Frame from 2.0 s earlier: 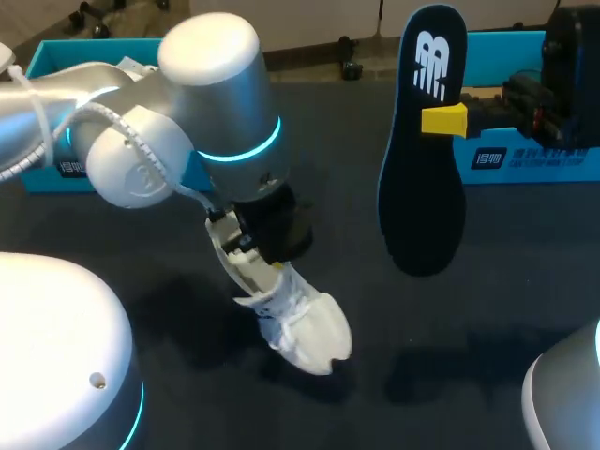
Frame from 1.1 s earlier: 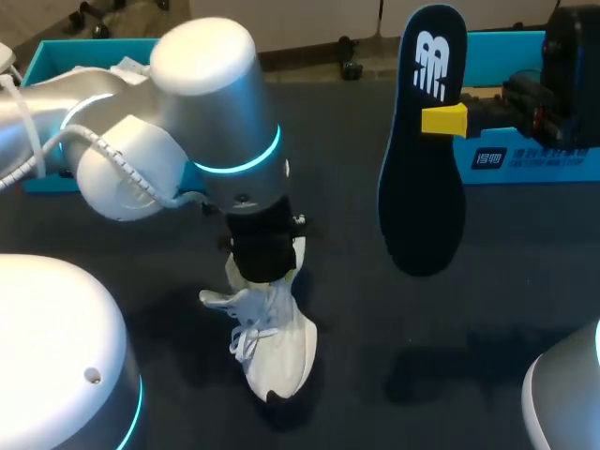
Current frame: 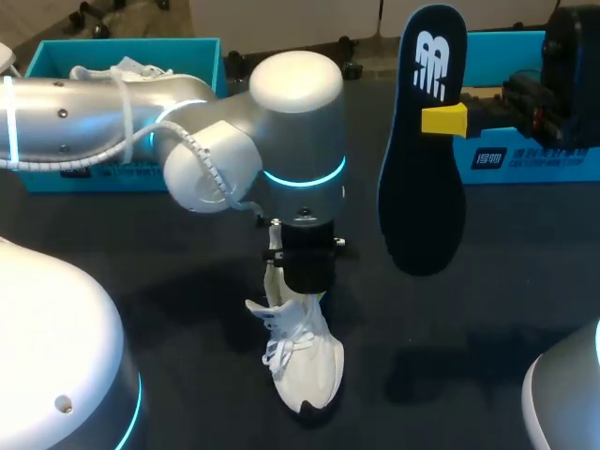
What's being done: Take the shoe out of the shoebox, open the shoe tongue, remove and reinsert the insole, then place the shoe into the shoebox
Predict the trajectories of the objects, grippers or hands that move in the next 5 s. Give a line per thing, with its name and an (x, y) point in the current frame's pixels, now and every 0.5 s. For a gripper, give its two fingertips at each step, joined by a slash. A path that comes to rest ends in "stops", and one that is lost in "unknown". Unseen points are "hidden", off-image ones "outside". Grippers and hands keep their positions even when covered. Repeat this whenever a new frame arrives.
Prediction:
black and blue insole: (424, 146) (424, 146) (424, 146) (424, 146) (424, 146) (424, 147) (424, 148) (422, 145) (409, 132) (403, 125) (403, 123)
robot's left gripper: (315, 295)/(313, 295) (327, 301)/(324, 301) (359, 276)/(320, 281) (348, 219)/(299, 238) (330, 190)/(291, 219) (322, 185)/(293, 218) (309, 173)/(294, 208) (306, 157)/(303, 194) (301, 143)/(301, 181) stops
robot's right gripper: (421, 122)/(421, 121) (421, 122)/(421, 121) (421, 122)/(421, 121) (421, 122)/(421, 121) (421, 122)/(421, 121) (421, 122)/(421, 121) (421, 122)/(421, 121) (423, 121)/(423, 120) (405, 105)/(405, 105) (399, 92)/(399, 92) (398, 91)/(398, 91)

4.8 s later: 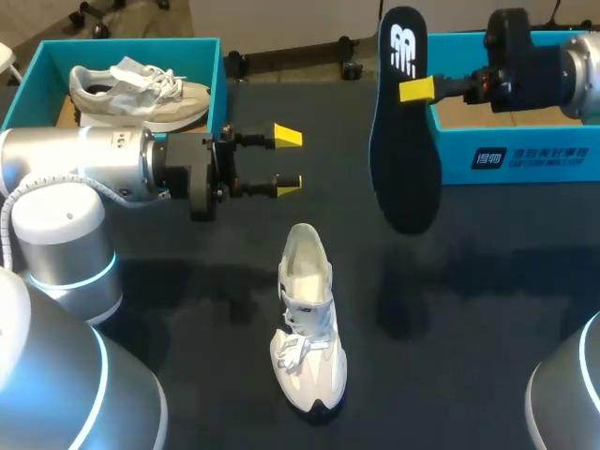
black and blue insole: (404, 125) (401, 120) (370, 137) (361, 144) (353, 147) (347, 149) (347, 150) (349, 149) (344, 151) (328, 159) (312, 164)
robot's left gripper: (301, 142)/(301, 180) (301, 141)/(300, 178) (290, 121)/(296, 160) (296, 120)/(302, 159) (321, 122)/(323, 158) (333, 131)/(334, 152) (338, 133)/(338, 147) (344, 138)/(344, 144) (344, 139)/(344, 142) (331, 143)/(331, 145) (306, 156)/(306, 159)
robot's right gripper: (400, 94)/(400, 94) (394, 88)/(394, 88) (360, 111)/(361, 112) (355, 110)/(355, 111) (343, 120)/(344, 120) (340, 120)/(341, 120) (339, 122)/(339, 122) (340, 121)/(340, 122) (343, 115)/(343, 125) (353, 111)/(353, 142) (367, 126)/(366, 156)

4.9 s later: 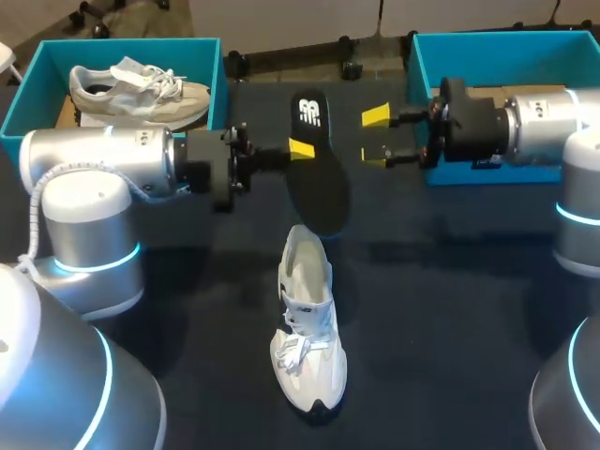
black and blue insole: (316, 165) (296, 159) (280, 149) (276, 129) (278, 115) (286, 115) (292, 129) (302, 146) (306, 154) (310, 160) (311, 160)
robot's left gripper: (312, 154)/(312, 157) (286, 153)/(286, 156) (280, 148)/(280, 152) (273, 133)/(273, 137) (275, 129)/(274, 131) (285, 124)/(284, 124) (288, 127)/(287, 125) (301, 135)/(300, 133) (302, 142)/(302, 140) (309, 146)/(309, 143) (310, 146)/(309, 143)
robot's right gripper: (363, 123)/(363, 153) (373, 132)/(372, 162) (373, 132)/(372, 162) (373, 132)/(372, 162) (373, 132)/(372, 162) (373, 132)/(372, 162) (373, 132)/(372, 161) (373, 132)/(372, 161) (359, 123)/(373, 153) (342, 108)/(377, 136) (316, 93)/(367, 115)

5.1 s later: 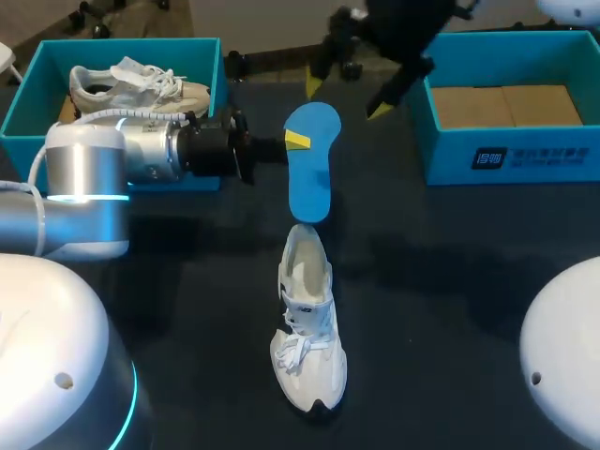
black and blue insole: (311, 160) (311, 160) (311, 160) (311, 160) (311, 161) (311, 161) (310, 160) (309, 158) (307, 157) (303, 143) (298, 129)
robot's left gripper: (310, 146)/(309, 143) (310, 146)/(309, 143) (309, 146)/(309, 143) (310, 146)/(309, 143) (310, 146)/(310, 143) (310, 146)/(310, 143) (310, 146)/(310, 143) (310, 146)/(309, 143) (305, 141)/(305, 139) (297, 137)/(297, 137) (294, 129)/(293, 130)
robot's right gripper: (307, 98)/(362, 115) (287, 108)/(351, 108) (272, 123)/(336, 113) (287, 117)/(350, 112) (317, 108)/(378, 113) (330, 119)/(384, 134) (338, 122)/(382, 147) (346, 124)/(374, 155) (354, 125)/(370, 160) stops

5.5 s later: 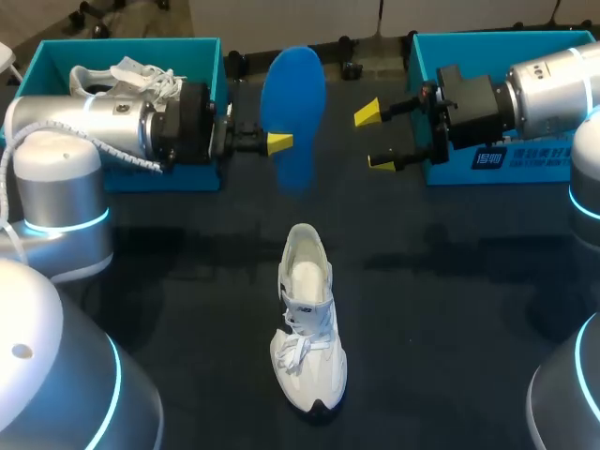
black and blue insole: (293, 115) (293, 129) (294, 143) (292, 151) (292, 158) (301, 155) (308, 153) (311, 153) stops
robot's left gripper: (292, 136)/(292, 138) (289, 137)/(289, 140) (290, 144)/(290, 147) (286, 144)/(286, 147) (285, 146)/(286, 149) (296, 143)/(296, 145) (301, 140)/(301, 142) (305, 141)/(305, 143) stops
robot's right gripper: (356, 124)/(368, 160) (356, 124)/(369, 160) (356, 124)/(369, 160) (355, 124)/(368, 160) (355, 124)/(368, 160) (346, 133)/(358, 168) (328, 142)/(340, 182) (317, 148)/(326, 171) (310, 153)/(317, 169) (314, 159)/(318, 169) (312, 159)/(315, 168)

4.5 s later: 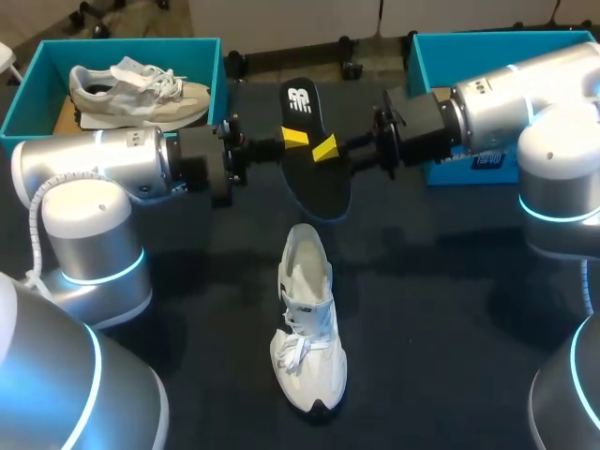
black and blue insole: (313, 154) (313, 154) (314, 154) (321, 155) (328, 153) (337, 155) (337, 161) (328, 171) (318, 180) (307, 185) (299, 187)
robot's left gripper: (307, 141)/(307, 143) (307, 141)/(307, 143) (308, 138)/(307, 149) (275, 124)/(265, 170) (275, 124)/(254, 173) (257, 157)/(239, 210) (251, 165)/(236, 217) (257, 190)/(245, 235) (254, 206)/(241, 250) (257, 235)/(243, 275) (263, 238)/(248, 278)
robot's right gripper: (314, 159)/(318, 169) (312, 159)/(315, 168) (313, 161)/(314, 163) (323, 163)/(323, 164) (325, 163)/(325, 164) (339, 170)/(339, 171) (342, 172)/(343, 173) (326, 193)/(326, 193) (320, 197)/(321, 197) (305, 207)/(306, 207) (298, 210)/(299, 210)

